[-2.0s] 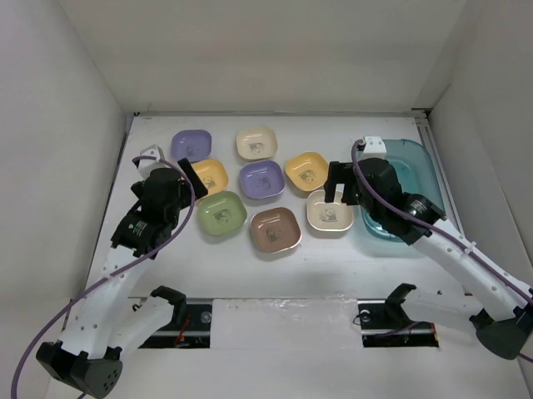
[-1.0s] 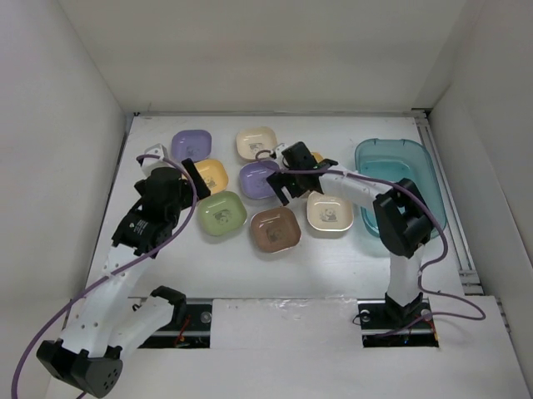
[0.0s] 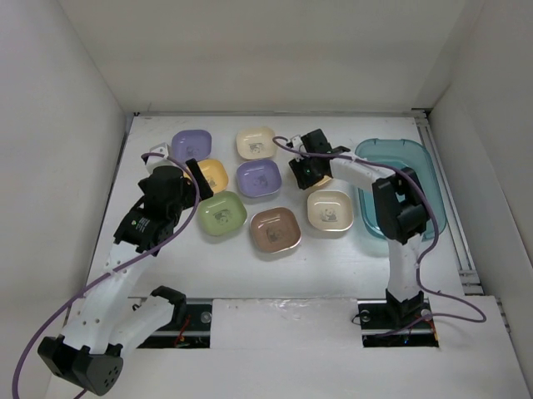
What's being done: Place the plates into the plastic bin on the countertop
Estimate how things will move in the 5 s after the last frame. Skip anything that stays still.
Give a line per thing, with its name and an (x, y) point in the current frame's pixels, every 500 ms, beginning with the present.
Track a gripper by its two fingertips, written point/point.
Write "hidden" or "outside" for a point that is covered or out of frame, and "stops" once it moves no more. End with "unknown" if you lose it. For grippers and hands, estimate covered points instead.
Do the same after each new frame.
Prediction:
yellow square plate: (313, 169) (313, 155) (366, 157) (387, 173) (385, 182) (386, 181) (387, 179) (386, 180) (392, 182) (421, 179) (421, 179)
cream square plate: (330, 211) (330, 211) (330, 211) (330, 211) (330, 211) (330, 211) (329, 211) (330, 201) (347, 170) (380, 145) (401, 162)
teal plastic bin: (401, 190) (401, 190) (401, 190) (401, 190) (401, 190) (401, 190) (401, 190) (401, 190) (406, 189) (426, 187) (426, 187)
robot's right gripper: (299, 187)/(305, 183) (298, 166)/(298, 166) (338, 148)/(338, 148) (370, 164)/(370, 164) (362, 165)/(380, 169) (308, 175)/(335, 178) (296, 201)/(317, 204) (308, 186)/(308, 186) (339, 145)/(339, 145) (359, 127)/(359, 127) (401, 142)/(401, 142)

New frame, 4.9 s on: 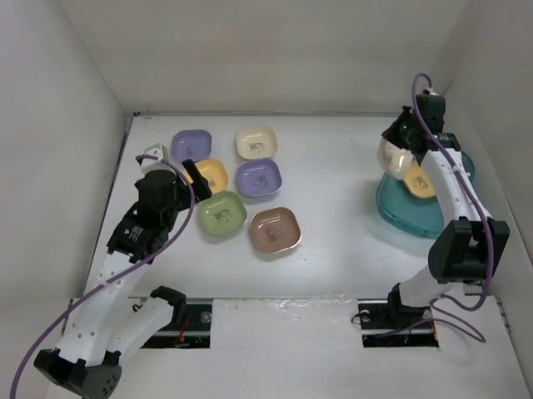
cream square plate: (395, 156) (420, 179) (427, 179) (422, 178) (416, 177) (398, 175) (390, 174) (379, 176) stops
teal plastic bin: (426, 187) (426, 187) (426, 187) (426, 187) (422, 186) (400, 184) (389, 184) (378, 188) stops
robot's left gripper: (174, 191)/(205, 180) (176, 191)/(207, 180) (178, 191)/(209, 180) (179, 191)/(210, 181) (179, 191)/(210, 181) (179, 191)/(210, 181) (179, 191)/(210, 181) (178, 191)/(209, 181) (176, 191)/(206, 180) (161, 201)/(191, 183) (160, 201)/(190, 183)
robot's right gripper: (385, 134)/(385, 134) (422, 160)/(422, 160) (428, 154)/(428, 154) (405, 145)/(423, 161) (375, 165)/(395, 177) (338, 175)/(360, 179) (332, 187)/(353, 187) (321, 203)/(342, 200) (299, 168)/(328, 164) (282, 184)/(300, 179) (276, 183)/(293, 179)

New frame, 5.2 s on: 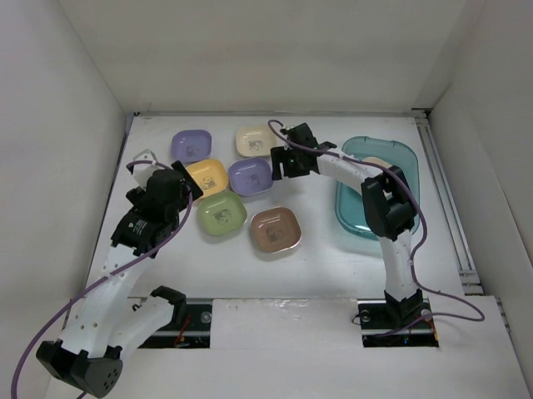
purple square plate: (251, 176) (253, 176) (269, 175) (315, 159) (367, 143) (392, 157) (374, 177) stops
robot's right gripper: (273, 179)/(290, 176) (266, 174)/(278, 173) (280, 177)/(280, 177) (330, 154)/(330, 154) (404, 171)/(404, 171) (404, 173)/(405, 174) (361, 143)/(383, 157) (265, 140)/(288, 140) (268, 144)/(290, 146) (274, 144)/(293, 147) (280, 152)/(280, 152)

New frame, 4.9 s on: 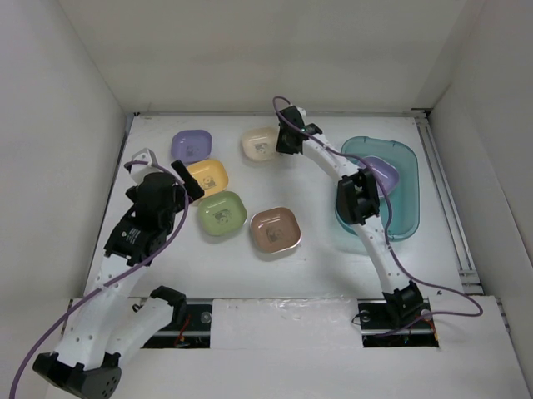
cream square plate: (261, 144) (286, 154) (376, 146) (384, 159) (376, 173) (376, 175) (376, 175) (376, 175) (374, 176) (374, 178) hidden
brown square plate: (276, 230) (276, 230) (276, 230) (276, 230) (276, 230) (276, 230) (276, 230) (273, 227) (347, 140) (379, 165) (375, 175)
robot's right gripper: (280, 151)/(282, 151) (297, 146)/(297, 146) (390, 162)/(390, 162) (399, 177)/(399, 177) (382, 167)/(399, 187) (290, 177)/(314, 174) (282, 218)/(295, 214) (290, 215)/(290, 215) (371, 140)/(371, 140) (398, 173)/(399, 174) (345, 146)/(370, 156)

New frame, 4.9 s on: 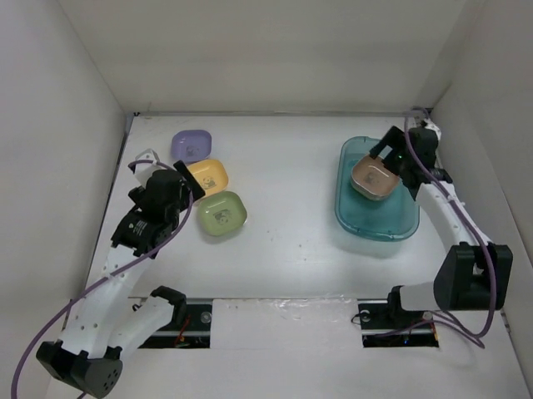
green square plate: (222, 213) (222, 213) (230, 216) (280, 182) (363, 159) (376, 170) (376, 175) stops
yellow square plate: (206, 179) (206, 179) (206, 179) (206, 179) (206, 179) (206, 179) (206, 179) (206, 179) (205, 179) (232, 188) (324, 149)
robot's left gripper: (164, 200)/(194, 183) (149, 211)/(175, 188) (146, 211)/(173, 187) (147, 210)/(174, 186) (150, 206)/(177, 183) (154, 202)/(182, 181) (156, 202)/(184, 181) (136, 210)/(160, 184) (146, 205)/(172, 182) (146, 204)/(173, 181) (149, 203)/(177, 180)
robot's right gripper: (371, 150)/(393, 165) (240, 195)/(263, 188) (244, 212)/(247, 211) (297, 188)/(297, 188) (375, 155)/(375, 155) (394, 177)/(395, 178) (311, 156)/(336, 163) (228, 184)/(250, 180) (217, 177)/(237, 175) (244, 185)/(244, 185) (336, 143)/(336, 143)

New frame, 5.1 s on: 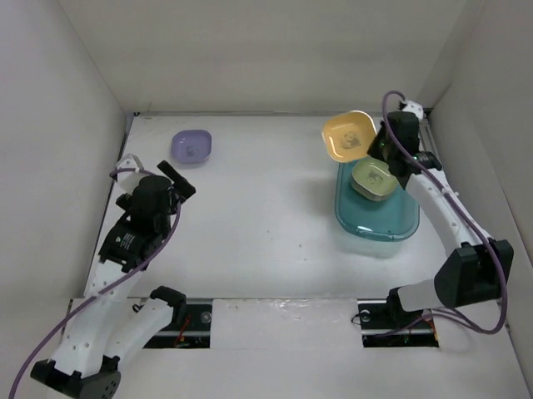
yellow square plate: (349, 136) (384, 170) (383, 168) (376, 174) (375, 174) (375, 175) (375, 174) (377, 173) (377, 173) (376, 174) hidden
purple square plate: (192, 146) (192, 146) (192, 146) (194, 147) (209, 147) (244, 153) (269, 166) (276, 165) (301, 160) (390, 164) (378, 173)
robot's left gripper: (157, 200)/(184, 179) (178, 163)/(201, 141) (169, 157)/(188, 135) (171, 163)/(187, 145) (188, 162)/(188, 161) (244, 146)/(245, 145) (241, 165)/(242, 165) (248, 166)/(249, 165) (223, 162)/(252, 152) (192, 175)/(224, 165) (185, 183)/(217, 173)
robot's right gripper: (371, 145)/(371, 145) (403, 183)/(403, 183) (392, 177)/(405, 193) (397, 148)/(416, 170) (368, 148)/(395, 160) (300, 160)/(324, 156) (297, 155)/(320, 151) (285, 167)/(298, 163) (332, 155)/(332, 155) (408, 177)/(408, 177) (389, 153)/(412, 169)

